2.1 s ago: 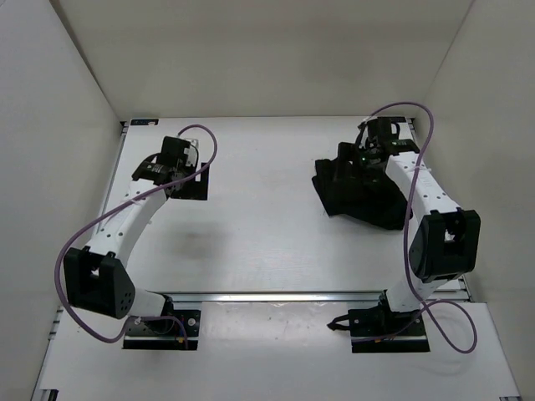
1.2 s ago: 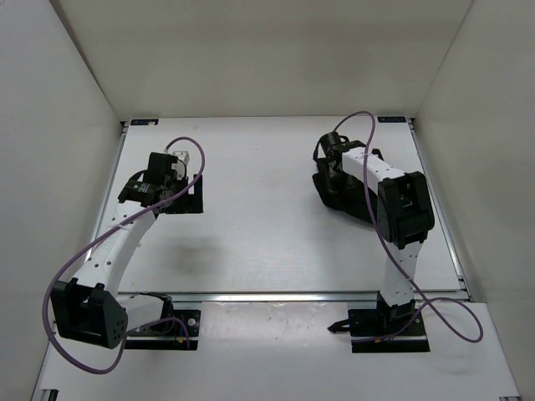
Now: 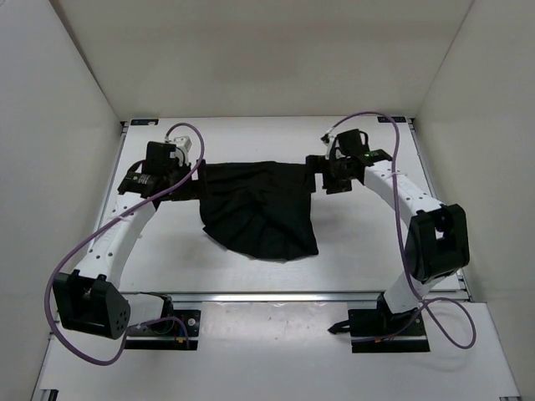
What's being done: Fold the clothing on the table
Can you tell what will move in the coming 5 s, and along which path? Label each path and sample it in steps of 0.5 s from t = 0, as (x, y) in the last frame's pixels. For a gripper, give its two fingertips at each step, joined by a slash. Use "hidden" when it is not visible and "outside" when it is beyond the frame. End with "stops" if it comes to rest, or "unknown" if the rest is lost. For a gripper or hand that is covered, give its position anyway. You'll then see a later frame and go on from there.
black pleated skirt: (260, 210) (260, 210) (260, 210) (260, 210) (269, 200) (307, 166) (309, 142) (293, 151) (293, 155) (291, 153) (287, 154)
robot's left gripper: (183, 194)/(211, 192) (200, 192)/(227, 190) (203, 195)/(229, 193) (202, 194)/(228, 192) (203, 192)/(229, 190) (211, 185)/(237, 183) (224, 181)/(248, 180) (261, 204)/(280, 198) (279, 185)/(293, 175) (295, 203)/(300, 184) (303, 207)/(303, 184)
robot's right gripper: (302, 192)/(325, 191) (306, 190)/(327, 190) (301, 179)/(319, 181) (298, 167)/(312, 169) (304, 164)/(304, 164) (341, 105)/(341, 105) (299, 83)/(299, 83) (312, 75)/(312, 75) (301, 89)/(301, 89) (300, 90)/(300, 90) (291, 93)/(291, 93)

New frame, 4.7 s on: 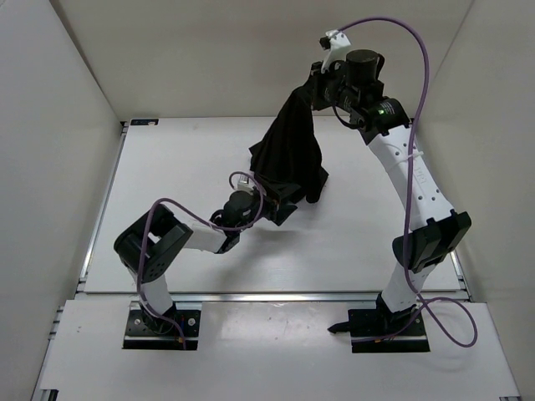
black pleated skirt: (290, 152) (285, 155) (282, 152) (283, 147) (283, 161) (281, 176) (281, 177) (286, 157) (282, 195) (278, 232) (286, 129)
robot's left gripper: (297, 206)/(300, 185) (305, 209)/(304, 185) (304, 188)/(304, 188) (252, 146)/(252, 146) (227, 161)/(227, 161) (221, 197)/(222, 197) (217, 228)/(218, 228) (231, 110)/(232, 110) (226, 181)/(227, 181) (224, 201)/(225, 201) (223, 112)/(223, 112)
robot's right gripper: (298, 91)/(298, 91) (290, 92)/(290, 92) (293, 90)/(293, 90) (355, 102)/(355, 102) (345, 138)/(345, 138) (332, 183)/(332, 183) (327, 220)/(327, 220) (343, 100)/(343, 100) (344, 184)/(344, 184) (334, 204)/(334, 204) (334, 106)/(334, 106)

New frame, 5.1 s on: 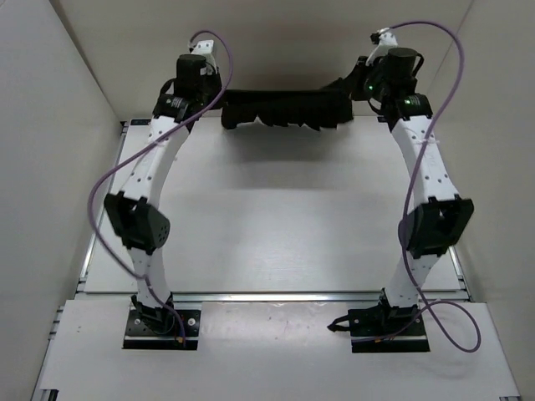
black pleated skirt: (288, 108) (280, 180) (283, 228) (283, 226) (283, 226) (282, 226) (279, 219) (271, 204) (281, 204) stops
robot's left gripper: (222, 94)/(223, 94) (218, 210)/(219, 210) (222, 211)/(226, 210) (198, 179)/(226, 177) (196, 215)/(224, 214) (204, 226)/(229, 226) (217, 229)/(227, 229) (231, 224)/(238, 224) (253, 212)/(258, 211) (256, 216)/(262, 214) (233, 202)/(249, 195)
robot's right gripper: (343, 85)/(343, 85) (337, 209)/(337, 209) (326, 208)/(327, 208) (337, 180)/(361, 184) (329, 235)/(352, 242) (335, 236)/(340, 238) (338, 219)/(338, 219) (302, 175)/(302, 175) (267, 198)/(267, 198) (252, 201)/(272, 197) (294, 178)/(298, 179)

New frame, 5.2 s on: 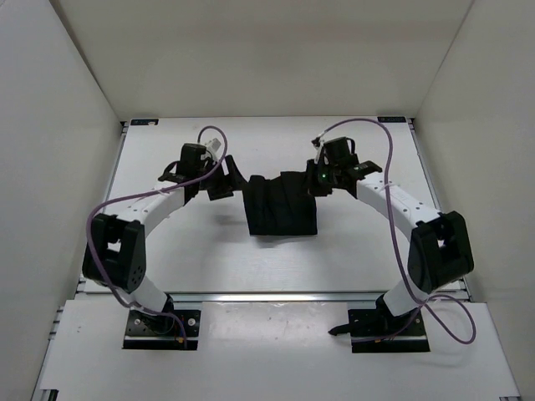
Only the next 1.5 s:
robot's left gripper: (234, 193)/(252, 186) (267, 205)/(273, 204) (232, 189)/(253, 186) (188, 202)/(217, 204)
robot's right gripper: (297, 194)/(297, 194) (300, 206)/(300, 206) (307, 177)/(319, 179) (329, 197)/(337, 197)

